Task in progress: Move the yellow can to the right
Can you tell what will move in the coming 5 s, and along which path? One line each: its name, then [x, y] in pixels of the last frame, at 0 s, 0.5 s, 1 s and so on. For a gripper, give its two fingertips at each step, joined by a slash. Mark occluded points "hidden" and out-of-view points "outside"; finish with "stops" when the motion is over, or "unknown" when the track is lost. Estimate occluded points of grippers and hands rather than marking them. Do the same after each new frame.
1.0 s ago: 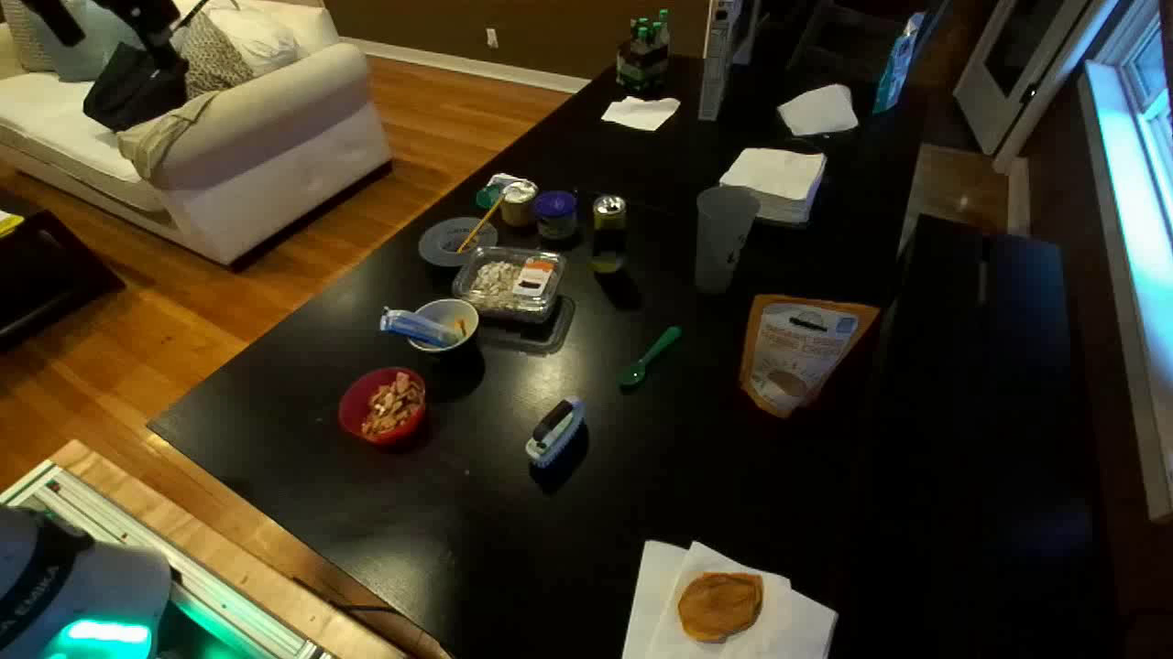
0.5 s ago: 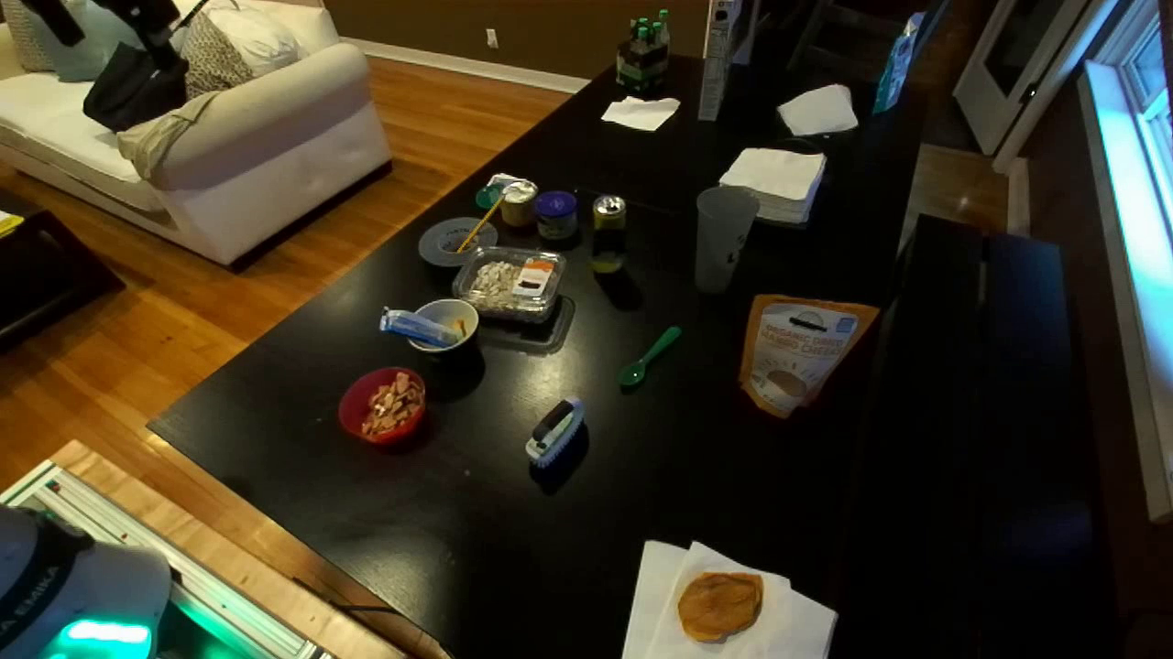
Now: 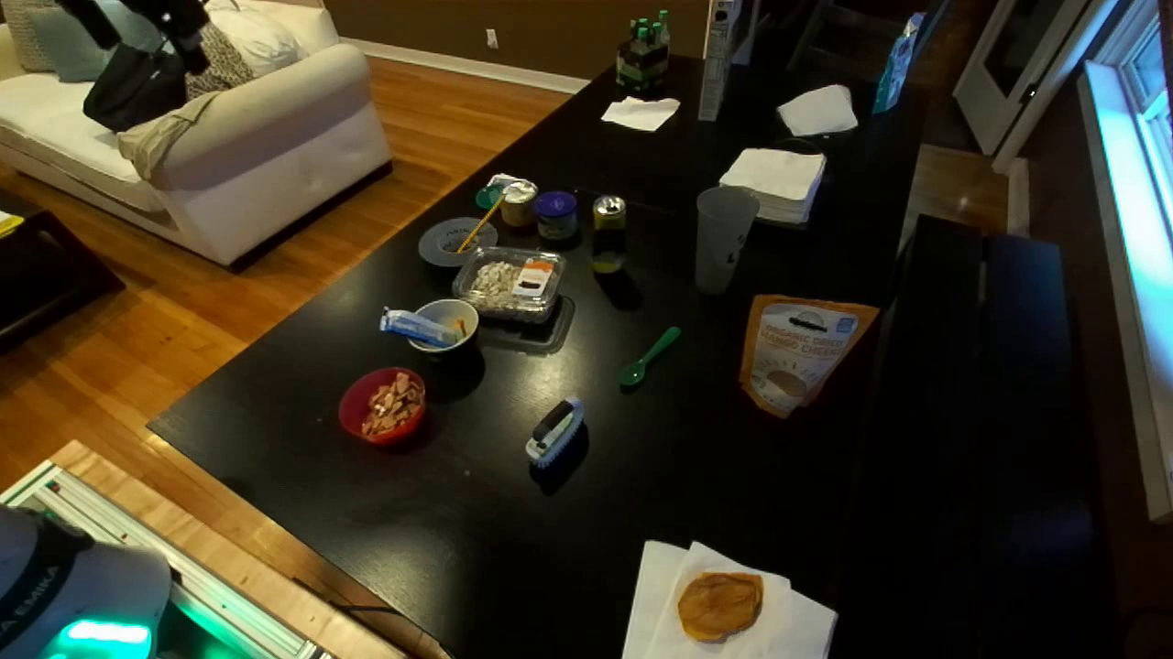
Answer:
gripper: [203, 69]/[123, 46] [364, 108]/[307, 94] [470, 120]/[425, 108] [552, 142]/[509, 130] [566, 151]/[524, 138] [571, 164]/[531, 148] [588, 183]/[552, 165] [612, 204]/[580, 184] [620, 211]/[591, 190] [621, 218]/[593, 196] [617, 222]/[598, 208]

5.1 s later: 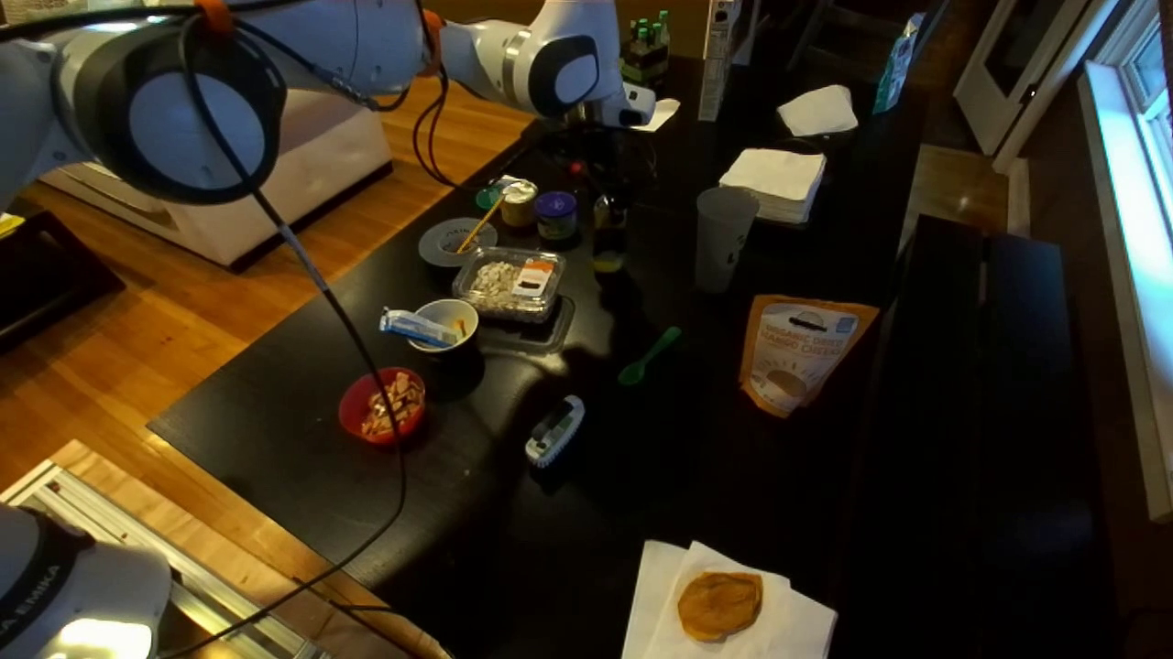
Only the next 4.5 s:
yellow can: [609, 234] [614, 236] [619, 238] [625, 243] [635, 259] [647, 278] [670, 325] [699, 371] [714, 401] [717, 410]
gripper: [617, 222]/[599, 207] [617, 224]/[600, 210] [623, 207]/[607, 193] [634, 231]/[623, 215] [637, 247]/[627, 230] [653, 260]/[647, 242] [673, 313]/[676, 290] [694, 363]/[708, 336] [702, 398]/[727, 370] [705, 403]/[739, 366]

